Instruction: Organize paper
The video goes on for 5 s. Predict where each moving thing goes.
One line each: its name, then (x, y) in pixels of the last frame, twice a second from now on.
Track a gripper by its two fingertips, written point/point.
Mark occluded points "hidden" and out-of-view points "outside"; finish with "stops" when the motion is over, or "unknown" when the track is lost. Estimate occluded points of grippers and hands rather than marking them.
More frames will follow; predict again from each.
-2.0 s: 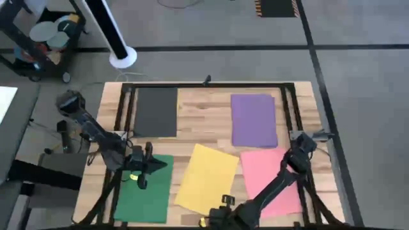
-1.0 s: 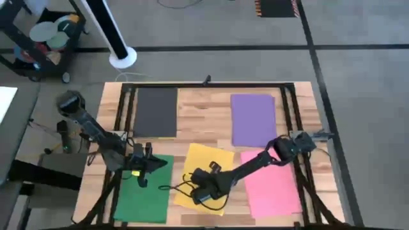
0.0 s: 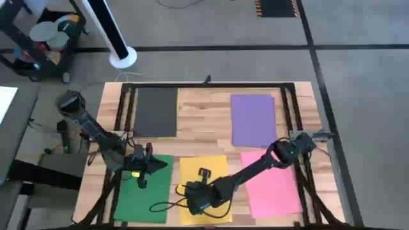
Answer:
black paper sheet: (157, 112) (157, 112) (157, 112) (157, 112) (157, 112) (157, 112) (157, 112) (157, 112) (158, 114) (182, 115) (201, 116)
robot's left gripper: (167, 165)/(167, 165) (160, 173)/(160, 173) (158, 175)/(158, 175) stops
robot's right gripper: (191, 189)/(191, 189) (178, 150)/(178, 149) (171, 142)/(171, 137) (169, 135)/(170, 130) (169, 136)/(170, 132) (170, 134)/(171, 130) (169, 135)/(170, 131) (170, 135)/(170, 131) (165, 133)/(165, 133) (187, 134)/(187, 134) (202, 138)/(202, 138)

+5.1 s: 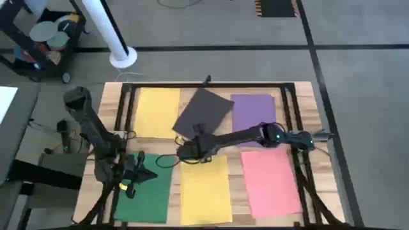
black paper sheet: (203, 116) (201, 119) (201, 124) (205, 122) (209, 119) stops
robot's left gripper: (157, 176)/(157, 176) (158, 175)/(158, 175) (160, 172)/(160, 172) (163, 170)/(163, 170) (163, 170)/(163, 170) (163, 170)/(163, 170) (163, 167)/(163, 167) (163, 166)/(163, 167) stops
robot's right gripper: (201, 139)/(201, 139) (198, 145)/(198, 145) (210, 155)/(210, 155) (217, 149)/(217, 149) (219, 148)/(219, 148) (220, 147)/(220, 145) (219, 155)/(220, 151) (211, 150)/(212, 146) (209, 128)/(209, 128) (210, 120)/(210, 120) (205, 125)/(205, 125)

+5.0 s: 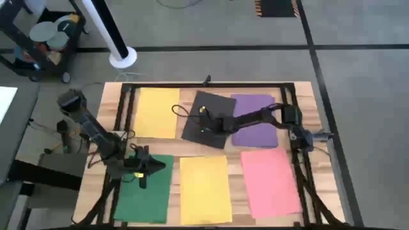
robot's left gripper: (165, 165)/(165, 166) (165, 165)/(165, 166) (165, 166)/(165, 167) (165, 166)/(165, 167) (165, 166)/(165, 167) (165, 167)/(165, 168) (165, 167)/(165, 168) (165, 169)/(165, 170) (165, 169)/(165, 171) (163, 174)/(163, 176) (161, 179)/(160, 180)
robot's right gripper: (205, 125)/(205, 125) (202, 127)/(202, 127) (202, 126)/(202, 126) (201, 125)/(201, 125) (198, 124)/(198, 124) (199, 121)/(199, 121) (201, 120)/(201, 120) (202, 119)/(202, 119) (193, 130)/(193, 130) (177, 145)/(178, 141) (173, 138)/(173, 134)

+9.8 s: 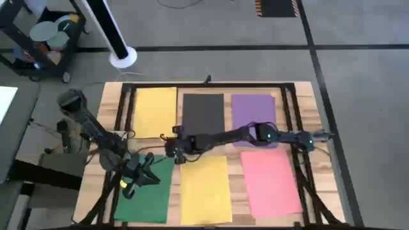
robot's right gripper: (170, 142)/(170, 142) (173, 142)/(173, 136) (174, 138)/(174, 132) (173, 140)/(172, 135) (172, 140)/(172, 134) (171, 141)/(171, 135) (172, 140)/(172, 137) (167, 141)/(167, 141) (166, 139)/(166, 139) stops

